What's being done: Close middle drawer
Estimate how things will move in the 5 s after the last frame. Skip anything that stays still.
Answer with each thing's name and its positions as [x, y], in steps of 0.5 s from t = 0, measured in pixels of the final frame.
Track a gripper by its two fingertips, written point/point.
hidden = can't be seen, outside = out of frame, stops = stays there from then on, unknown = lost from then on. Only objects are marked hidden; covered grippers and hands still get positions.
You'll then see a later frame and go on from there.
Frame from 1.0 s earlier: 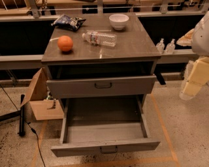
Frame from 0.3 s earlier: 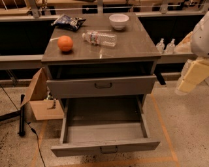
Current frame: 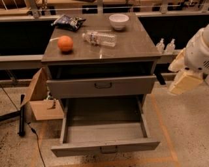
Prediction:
robot gripper: [169, 69]/[170, 93] [156, 95]/[155, 101] [145, 109]/[144, 114] [138, 118]/[138, 123] [138, 121]/[138, 126] [137, 125]/[138, 129] [136, 130]/[136, 135] [138, 137]/[138, 142] [140, 144]/[140, 148] [142, 145]/[142, 149] [144, 145]/[144, 150]

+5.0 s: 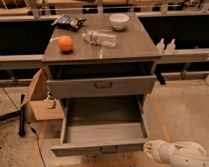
gray drawer with black handle: [105, 126] [105, 126] [105, 125] [104, 122] [104, 118] [104, 113] [104, 108] [103, 104] [103, 100] [103, 97] [103, 96]
robot gripper: [144, 145]/[144, 150] [143, 147]/[143, 151] [140, 146]/[140, 150] [137, 142]/[137, 146] [134, 136]/[133, 140] [131, 130]/[130, 133] [126, 123]/[125, 127] [123, 117]/[122, 121] [121, 112]/[121, 115] [121, 108]/[121, 111] [122, 109]/[122, 112]

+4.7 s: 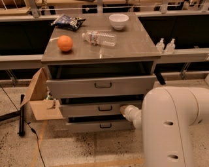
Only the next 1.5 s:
robot gripper: [121, 107]/[121, 110] [123, 110]/[122, 113] [124, 113]/[123, 116] [125, 114]/[124, 118]

